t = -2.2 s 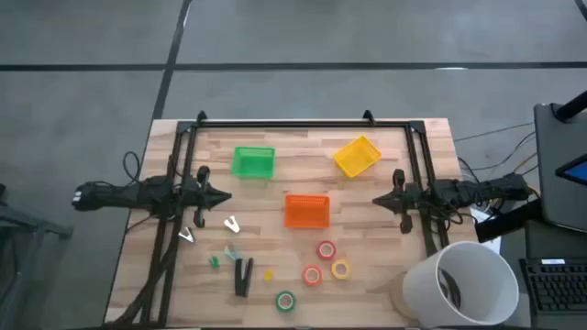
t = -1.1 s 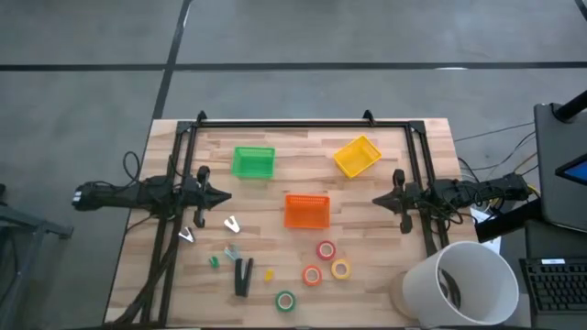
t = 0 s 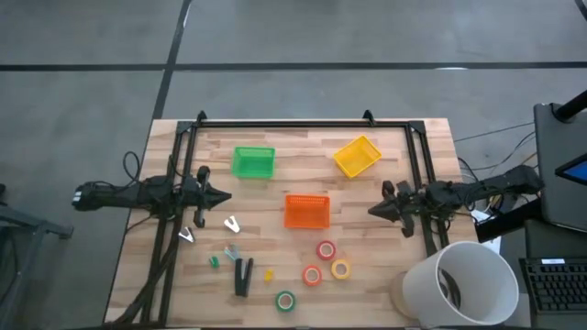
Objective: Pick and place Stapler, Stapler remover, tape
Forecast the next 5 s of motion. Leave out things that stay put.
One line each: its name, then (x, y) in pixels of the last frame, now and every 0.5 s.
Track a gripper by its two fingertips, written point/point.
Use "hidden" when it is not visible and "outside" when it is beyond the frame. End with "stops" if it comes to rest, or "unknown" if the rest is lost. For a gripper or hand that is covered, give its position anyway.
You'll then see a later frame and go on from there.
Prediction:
yellow tape roll: (340, 269) (340, 269) (340, 269) hidden hidden hidden hidden hidden (339, 192) hidden hidden
robot's right gripper: (368, 212)/(368, 212) (355, 234)/(355, 233) (345, 256)/(346, 249) (337, 262)/(339, 254) (341, 264)/(343, 255) (342, 261)/(343, 256) (341, 258)/(341, 256) (343, 219)/(344, 217) (348, 173)/(349, 172) (356, 153)/(357, 152) (364, 153)/(366, 152)

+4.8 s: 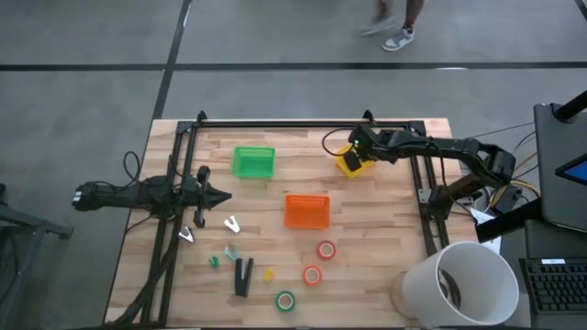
robot's right gripper: (362, 151)/(364, 150) (368, 152)/(370, 151) (366, 153)/(368, 151) (366, 155)/(369, 153) (363, 154)/(370, 151) (351, 156)/(358, 150) (334, 174)/(339, 167) (330, 220)/(333, 212) (332, 242)/(335, 235) (324, 246)/(326, 240) (328, 249)/(329, 245)

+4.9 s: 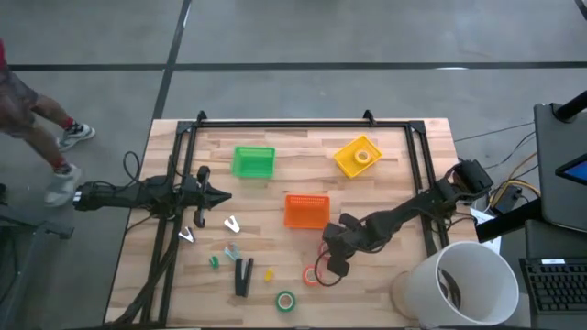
red tape roll: (327, 249) (327, 249) (327, 249) (328, 249) (330, 249) (331, 241) (352, 171) hidden hidden hidden hidden
robot's right gripper: (328, 250)/(329, 245) (331, 243)/(334, 236) (332, 246)/(335, 239) (331, 247)/(333, 242) (331, 243)/(332, 242) (332, 234)/(332, 233) (357, 167)/(358, 165) (371, 148)/(372, 147) (372, 147)/(374, 146) (366, 149)/(368, 147) (367, 152)/(369, 150)

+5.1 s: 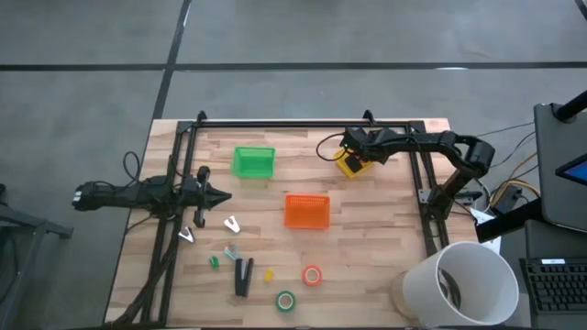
robot's right gripper: (367, 151)/(370, 149) (362, 153)/(370, 146) (352, 161)/(361, 152) (341, 178)/(349, 169) (327, 212)/(331, 200) (320, 256)/(319, 241) (313, 287)/(310, 273) (311, 296)/(308, 283) (313, 293)/(310, 279) (316, 290)/(313, 277) (315, 285)/(314, 281)

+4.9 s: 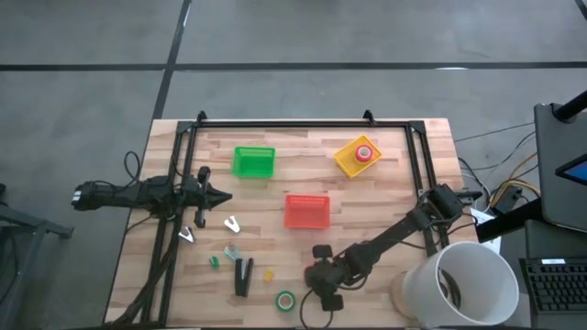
orange tape roll: (312, 275) (313, 274) (317, 262) hidden hidden hidden hidden hidden hidden hidden (341, 170)
robot's right gripper: (315, 286)/(314, 279) (315, 284)/(314, 282) (318, 272)/(317, 269) (327, 225)/(327, 222) (338, 186)/(339, 184) (346, 165)/(348, 163) (346, 163)/(348, 162) (345, 166)/(348, 164) (338, 169)/(344, 163) (332, 172)/(337, 166) (313, 229)/(314, 221)

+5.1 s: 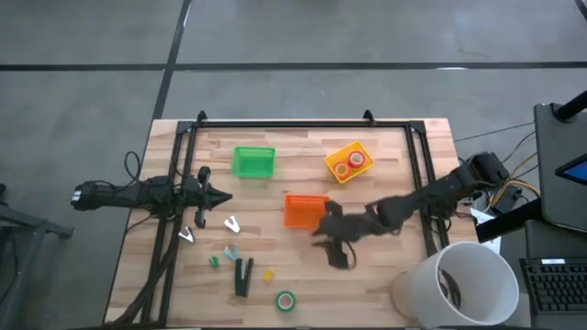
green tape roll: (285, 301) (285, 301) (285, 301) (285, 301) (285, 301) (287, 296) (293, 266) hidden hidden hidden hidden
robot's right gripper: (312, 242)/(312, 234) (300, 274)/(298, 264) (290, 297)/(286, 284) (285, 296)/(282, 284) (286, 298)/(283, 289) (285, 297)/(284, 292) (286, 272)/(286, 270) (311, 201)/(311, 199) (343, 159)/(345, 158) (348, 157)/(349, 156) (347, 159)/(349, 156)

